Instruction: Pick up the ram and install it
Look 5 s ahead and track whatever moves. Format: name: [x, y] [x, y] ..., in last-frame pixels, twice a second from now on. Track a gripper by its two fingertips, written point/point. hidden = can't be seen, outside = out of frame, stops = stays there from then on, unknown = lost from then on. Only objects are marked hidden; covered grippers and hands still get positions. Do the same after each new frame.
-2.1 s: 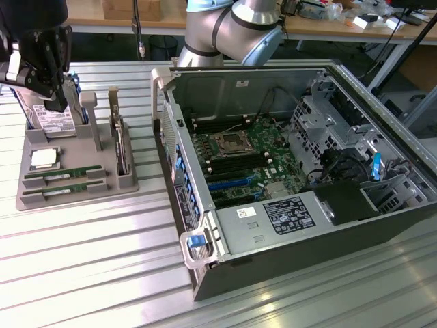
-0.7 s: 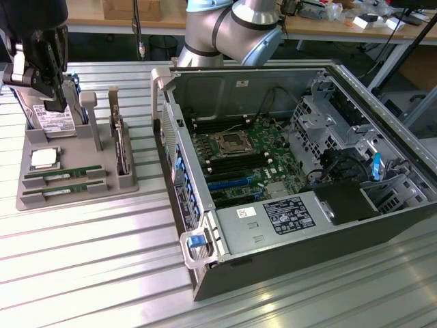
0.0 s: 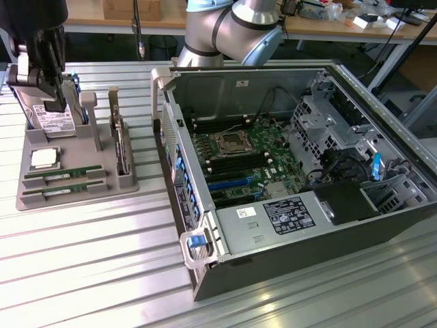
gripper: [58, 109]/[58, 109] [58, 109]/[58, 109] [59, 106]/[57, 112] [59, 102]/[56, 115] [60, 105]/[57, 118] [62, 109]/[58, 122] [63, 114]/[60, 127] [65, 119]/[62, 132] [66, 122]/[63, 135] [67, 125]/[64, 138] [68, 129]/[65, 142]

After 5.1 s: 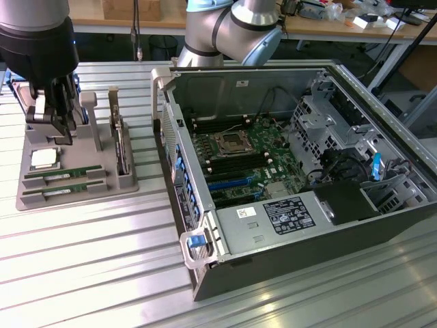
gripper: [69, 129]/[66, 142] [70, 132]/[67, 145] [71, 135]/[68, 148] [72, 138]/[69, 151] [72, 141]/[70, 153] [73, 143]/[71, 156] [74, 145]/[71, 158] [75, 148]/[72, 160] [75, 149]/[73, 162] [76, 151]/[74, 164] [77, 154]/[74, 166]

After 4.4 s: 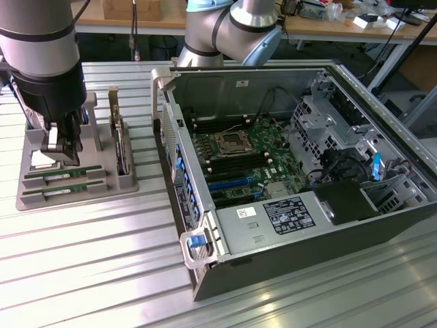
gripper: [76, 151]/[73, 163] [77, 153]/[74, 166] [77, 155]/[75, 167] [78, 156]/[75, 169] [78, 158]/[76, 170] [79, 159]/[76, 171] [79, 161]/[76, 173] [79, 162]/[76, 174] stops

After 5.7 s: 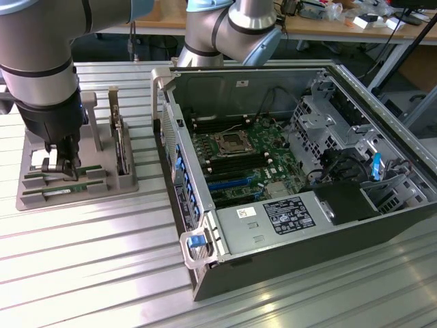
gripper: [74, 166]/[72, 179] [71, 168]/[69, 180] [70, 169]/[67, 181] [67, 171]/[65, 183] [66, 172]/[63, 184] [64, 173]/[61, 185] [63, 175]/[61, 187] [65, 177]/[64, 189] [68, 179]/[68, 191] [69, 181]/[70, 193] [70, 182]/[70, 194]

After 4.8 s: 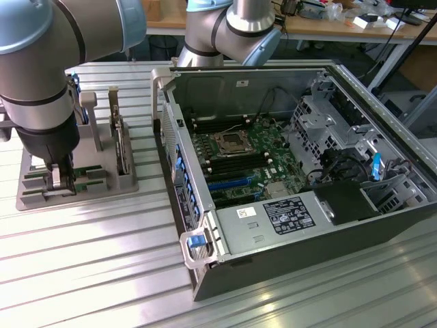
green RAM stick: [63, 190] [63, 190] [63, 190] [63, 190] [63, 189] [63, 188] [62, 187] [62, 185] [61, 184] stops
gripper: [70, 182]/[70, 193] [70, 182]/[70, 194] [70, 185]/[70, 191] [70, 188]/[70, 189] [70, 188]/[70, 189] [70, 187]/[70, 188] [69, 185]/[69, 186] [68, 183]/[68, 184] [67, 181]/[67, 182] stops

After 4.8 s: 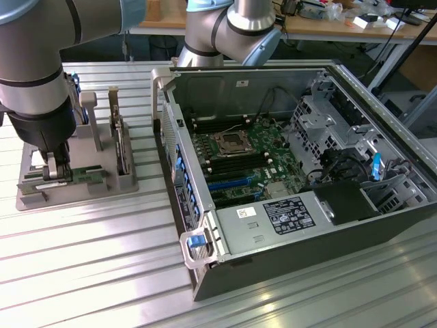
green RAM stick: [60, 181] [59, 180] [58, 178] [57, 176] [56, 173] [54, 170] [53, 167] [51, 164] [49, 159] [47, 156] [46, 153]
gripper: [66, 179]/[66, 180] [66, 177]/[66, 178] [65, 176]/[65, 177] [64, 173]/[64, 174] [63, 170]/[63, 171] [61, 167]/[61, 168] [60, 164]/[60, 165] [59, 160]/[59, 161] [57, 156]/[57, 157] [55, 152]/[55, 153] [54, 148]/[54, 149]

